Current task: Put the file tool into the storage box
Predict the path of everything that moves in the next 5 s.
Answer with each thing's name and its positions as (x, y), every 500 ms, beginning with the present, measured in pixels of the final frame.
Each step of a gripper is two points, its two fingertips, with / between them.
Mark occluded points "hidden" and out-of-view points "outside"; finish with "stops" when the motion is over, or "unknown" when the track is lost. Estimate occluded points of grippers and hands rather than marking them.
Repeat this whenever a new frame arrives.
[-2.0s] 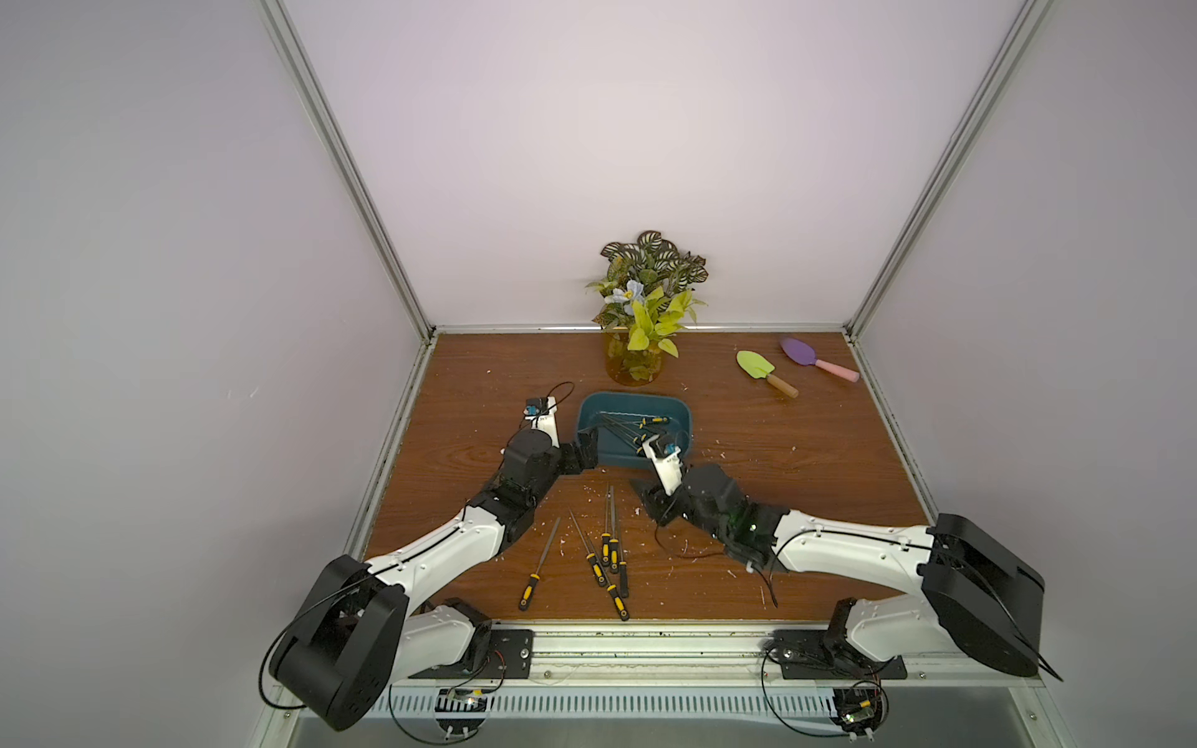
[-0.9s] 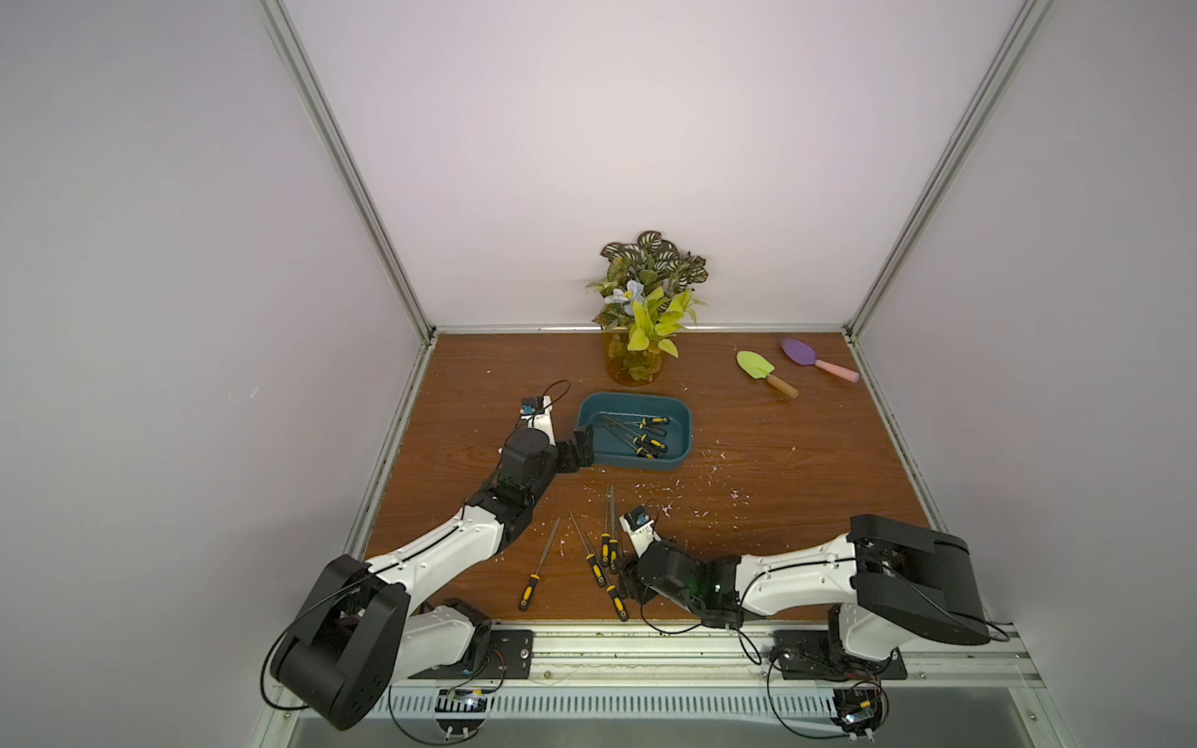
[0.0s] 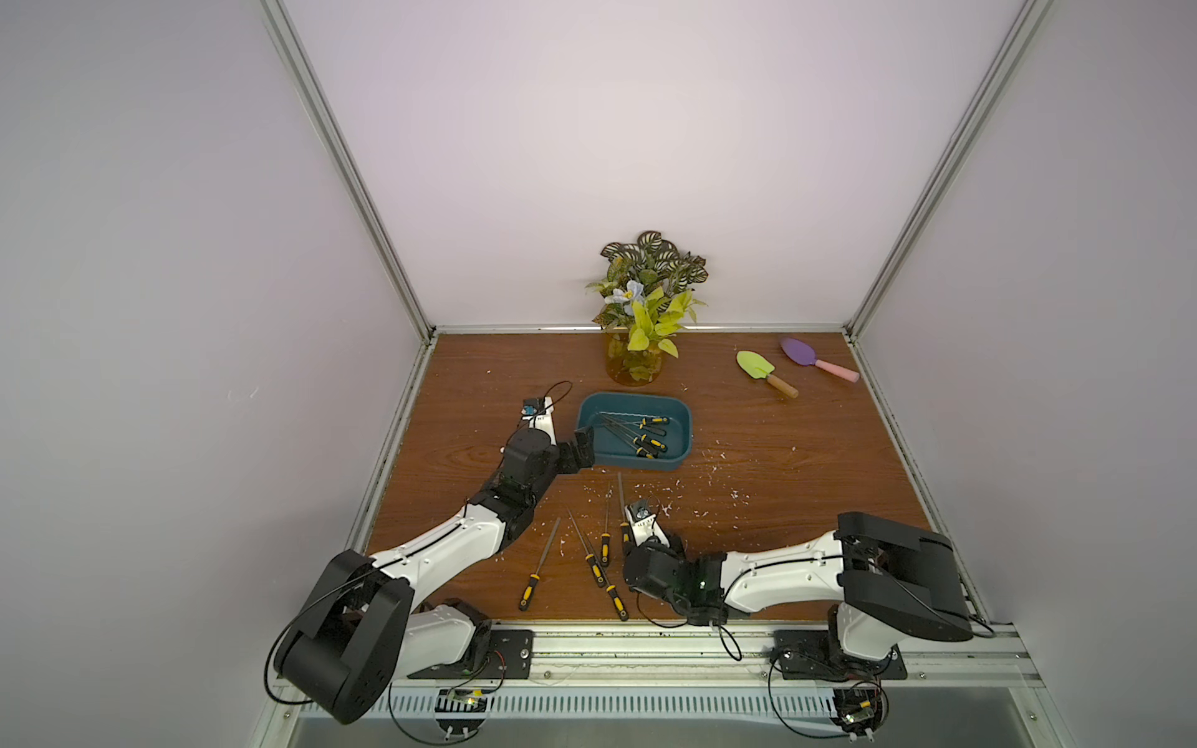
file with yellow-black handle: (608, 582) (608, 582) (605, 585) (602, 587) (602, 587) (602, 587) (613, 582) (628, 514) (630, 423) stops
file with yellow-black handle: (589, 554) (589, 554) (588, 554) (587, 554) (587, 554) (585, 555) (552, 568) stops
left gripper: (591, 428)/(593, 456) (591, 428)/(593, 456) (593, 428)/(595, 458) (593, 428)/(595, 458) (593, 428)/(595, 457) (593, 428)/(595, 456) (591, 426)/(593, 456) (584, 391)/(587, 424) (591, 402)/(595, 432) (594, 420)/(596, 448) (590, 428)/(592, 456)
right gripper: (625, 546)/(640, 542) (643, 541)/(657, 535) (618, 585)/(635, 576) (615, 586)/(632, 579) (599, 603)/(618, 596) (597, 602)/(612, 597) (613, 597)/(625, 591) (634, 537)/(645, 531) (647, 443)/(655, 436) stops

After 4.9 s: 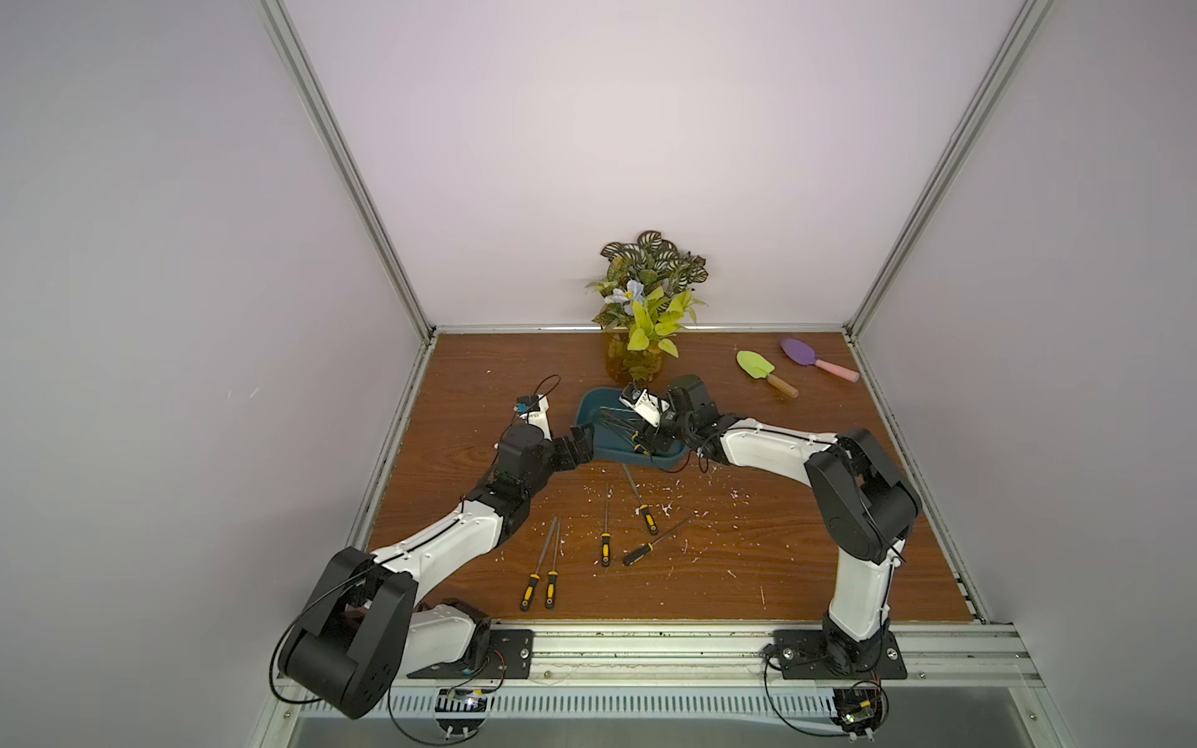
file with black handle: (655, 542) (655, 542) (655, 542) (655, 542) hidden (690, 552) (690, 552) (690, 552) (690, 552) hidden hidden
right gripper: (638, 441)/(649, 428) (651, 447)/(663, 436) (631, 550)/(650, 543) (623, 558)/(640, 552) (659, 569)/(674, 563) (674, 556)/(692, 551) (676, 547)/(693, 545) (674, 542)/(691, 538) (652, 522)/(670, 516) (652, 544)/(671, 538) (663, 571)/(681, 566)

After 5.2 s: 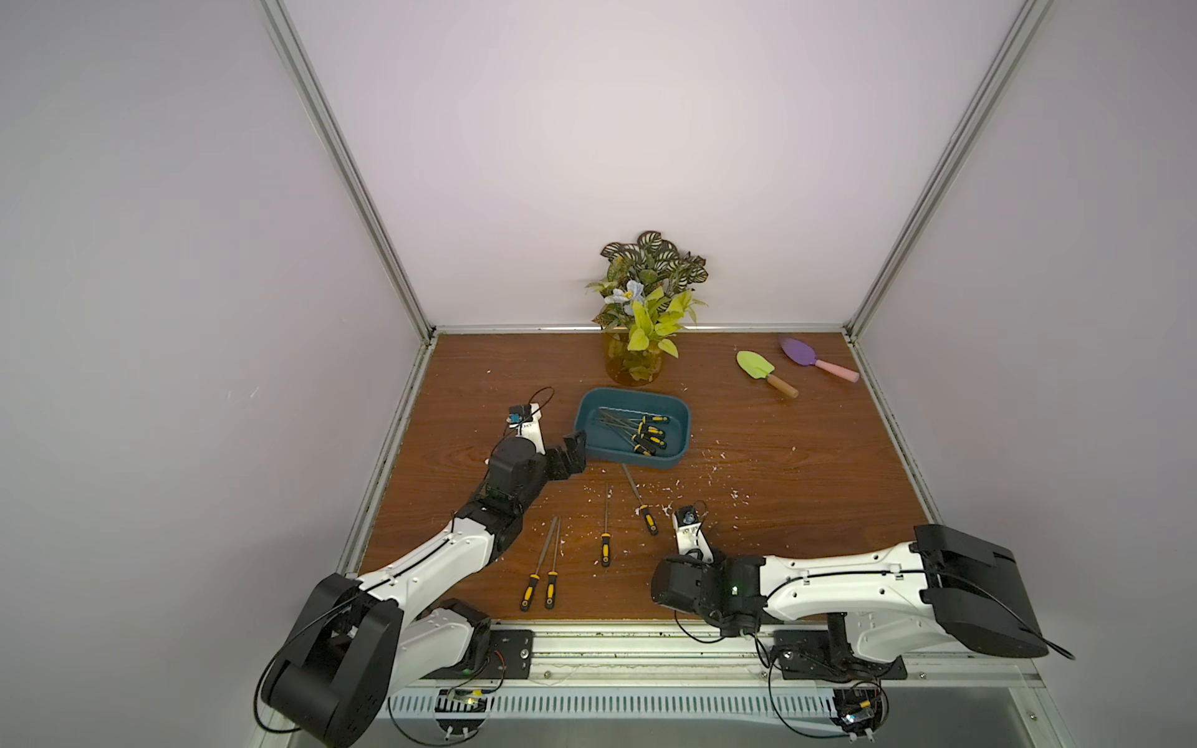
file with black handle: hidden hidden hidden hidden hidden hidden hidden (691, 457) (655, 416) (636, 419) (632, 426)
right gripper: (666, 572)/(683, 567) (679, 572)/(694, 568) (677, 574)/(692, 570) (672, 565)/(686, 561) (670, 564)/(682, 560) (669, 567)/(680, 563) (688, 543)/(699, 540) (698, 482)/(709, 476) (670, 438)/(678, 430) (652, 432)/(660, 424) (651, 439)/(662, 429)

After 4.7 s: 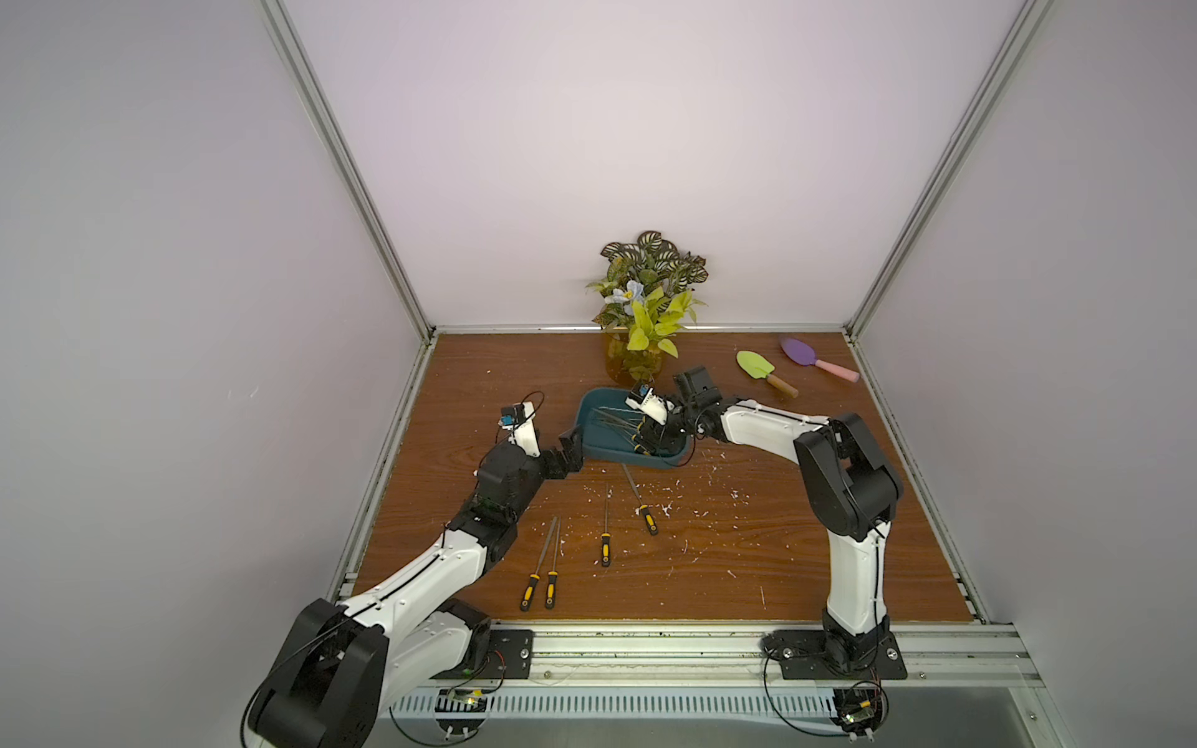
file with yellow-black handle: (641, 503) (641, 503) (641, 503) (641, 503) (641, 503) (639, 501) (637, 500) (640, 500) (633, 467) (625, 433) (627, 430)
right gripper: (647, 436)/(656, 426) (653, 440)/(664, 430) (657, 462)/(671, 451) (658, 520)/(676, 510) (649, 532)/(666, 524) (645, 529)/(659, 521) (647, 527)/(658, 519) (656, 526)/(665, 518) (650, 488)/(658, 479) (645, 450)/(651, 440) (639, 445)/(649, 433)

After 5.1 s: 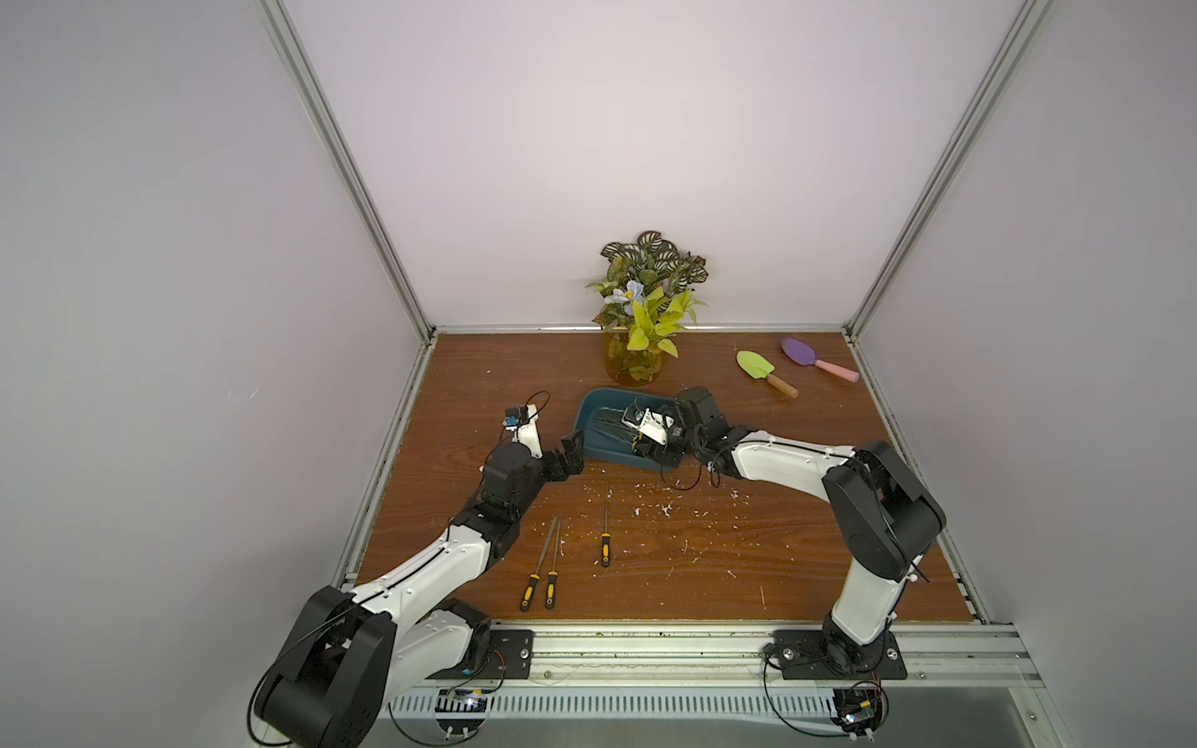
file with yellow-black handle: (606, 533) (606, 533) (606, 533) (606, 533) (606, 533) (607, 532) (611, 531) (615, 531) (609, 534) (629, 482) (642, 430)
right gripper: (638, 447)/(649, 434) (660, 467)/(675, 456) (645, 515)/(664, 507) (622, 533)/(641, 526) (604, 545)/(625, 539) (594, 556)/(614, 550) (604, 554)/(617, 550) (612, 555)/(623, 552) (615, 562)/(626, 555) (654, 521)/(665, 514) (670, 463)/(680, 454)

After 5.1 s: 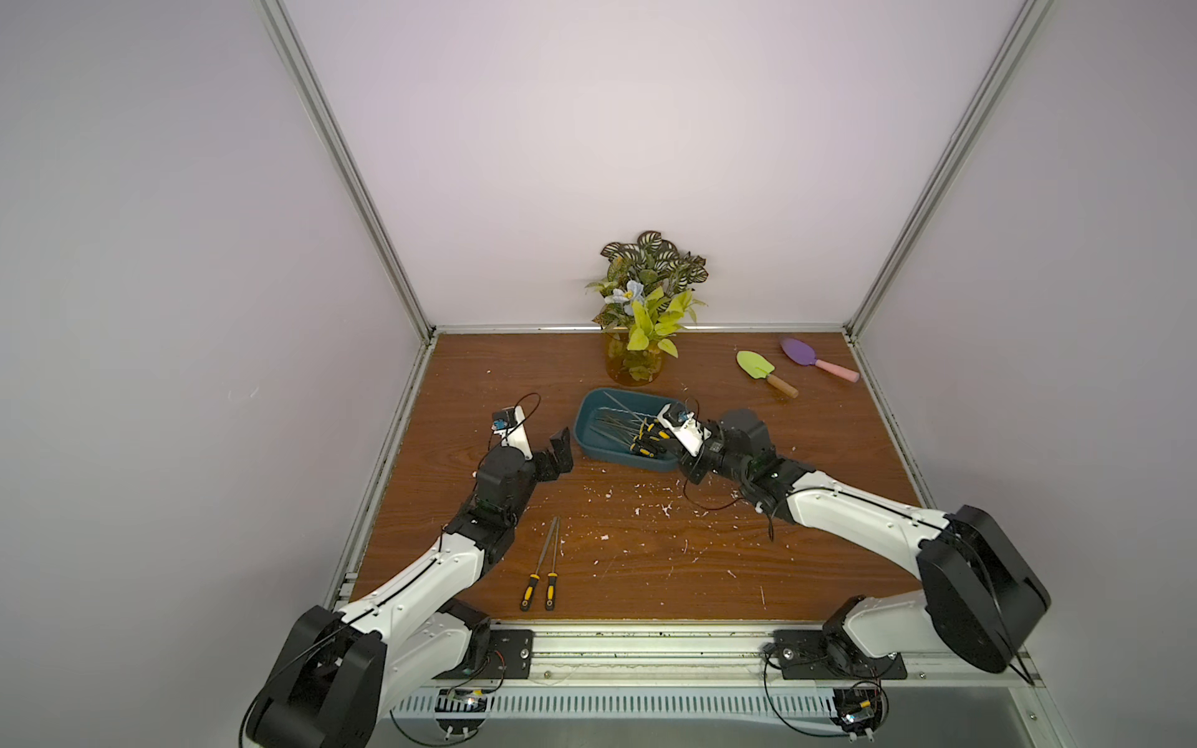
file with yellow-black handle: (552, 568) (552, 568) (552, 568) (552, 568) (552, 568) (553, 568) (563, 564) (580, 559) (585, 559) (584, 559) (597, 550)
right gripper: (671, 451)/(681, 441) (666, 429)/(678, 418) (669, 425)/(683, 416) (646, 501)/(664, 493) (590, 560)/(609, 553) (550, 583)/(568, 576) (553, 583)/(568, 578) (571, 580)/(584, 576) (576, 582)/(589, 578) (574, 585)/(586, 582) (602, 580)/(613, 574)

